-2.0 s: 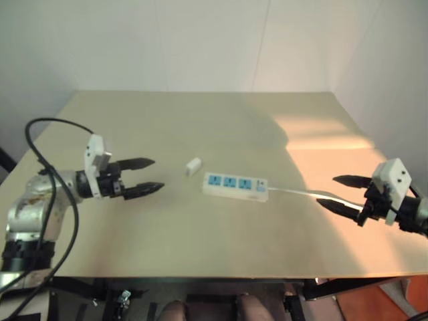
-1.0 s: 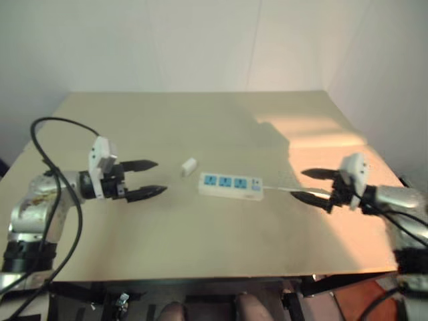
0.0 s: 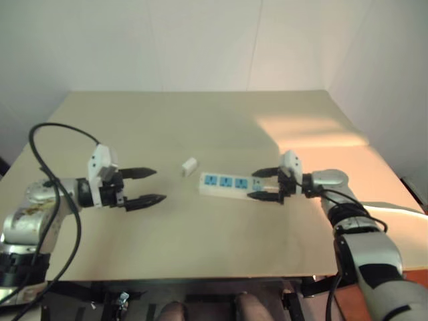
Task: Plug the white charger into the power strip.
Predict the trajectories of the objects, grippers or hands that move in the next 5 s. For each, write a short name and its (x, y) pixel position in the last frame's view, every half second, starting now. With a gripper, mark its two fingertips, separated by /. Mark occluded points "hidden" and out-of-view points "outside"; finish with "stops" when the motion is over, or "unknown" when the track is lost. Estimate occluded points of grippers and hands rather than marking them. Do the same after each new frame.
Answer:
white power strip with blue sockets: (231, 187) (231, 187) (231, 187) (230, 185) (230, 184) (236, 189) (244, 194) (245, 194) (245, 188) (244, 190) (242, 191)
left gripper: (157, 172)/(167, 196) (157, 172)/(167, 196) (156, 174)/(167, 198) (156, 174)/(166, 198) (157, 175)/(167, 199) (161, 175)/(170, 199) (163, 175)/(172, 199) (164, 175)/(173, 199) (163, 176)/(172, 201) (165, 109)/(183, 135) (172, 115)/(193, 133)
right gripper: (251, 175)/(247, 195) (250, 175)/(245, 195) (253, 177)/(246, 197) (254, 179)/(247, 198) (256, 180)/(248, 200) (263, 185)/(256, 206) (272, 189)/(264, 212) (267, 187)/(259, 208) stops

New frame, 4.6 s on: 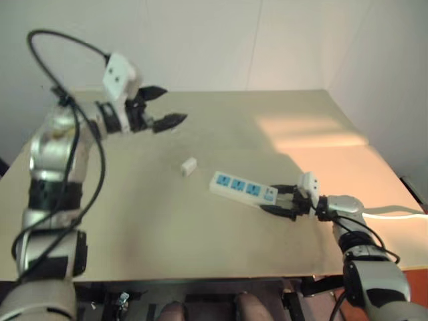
white charger: (189, 167) (187, 167) (185, 167) (184, 167) (183, 167) (178, 170) (169, 191) (169, 201) stops
left gripper: (168, 91)/(187, 116) (173, 121)/(195, 137) (177, 149)/(200, 159) (176, 153)/(196, 161) (175, 157)/(193, 163) (171, 164)/(186, 169) (165, 186)/(179, 191) (165, 197)/(183, 203) (165, 197)/(189, 205) (166, 191)/(189, 200) (166, 192)/(187, 201)

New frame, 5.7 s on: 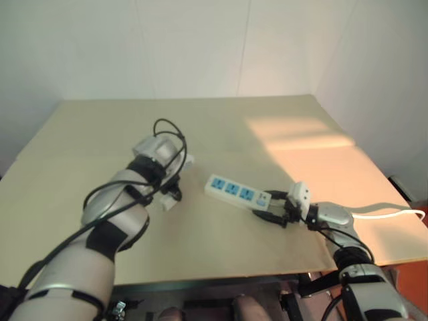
white charger: (169, 201) (191, 188) (217, 171) (223, 192) (221, 203) (221, 206) (221, 208) (221, 210) (223, 211) (222, 212) (218, 214)
white power strip with blue sockets: (237, 194) (231, 202) (223, 213) (213, 217) (211, 218) (211, 218) (211, 218) (211, 218) (211, 218) (209, 219) (207, 220)
left gripper: (165, 193)/(179, 199) (192, 177)/(201, 183) (225, 156)/(226, 162) (233, 179)/(233, 188) (230, 191)/(230, 201) (229, 195)/(230, 204) (230, 197)/(230, 206) (230, 199)/(230, 209) (231, 199)/(231, 209) (231, 202)/(230, 212) (227, 204)/(227, 215)
right gripper: (262, 191)/(252, 211) (256, 195)/(249, 218) (247, 201)/(245, 225) (237, 203)/(235, 228) (235, 204)/(234, 229) (235, 204)/(233, 229) (235, 204)/(233, 229) (235, 204)/(233, 229) (234, 205)/(232, 229) (234, 205)/(231, 231) (231, 206)/(229, 231)

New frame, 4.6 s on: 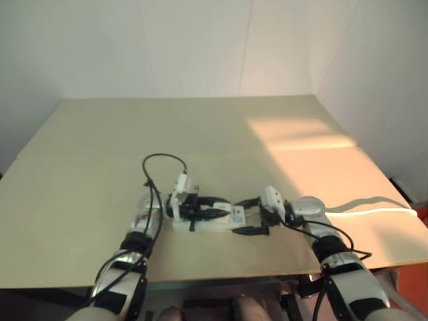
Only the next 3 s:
left gripper: (231, 203)/(230, 213) (226, 205)/(226, 215) (219, 196)/(221, 216) (209, 195)/(209, 221) (171, 173)/(169, 203) (151, 183)/(151, 214) (143, 187)/(144, 219)
right gripper: (233, 205)/(231, 231) (231, 206)/(228, 231) (231, 207)/(228, 232) (231, 206)/(228, 231) (235, 203)/(235, 231) (275, 199)/(277, 230) (292, 199)/(296, 231)

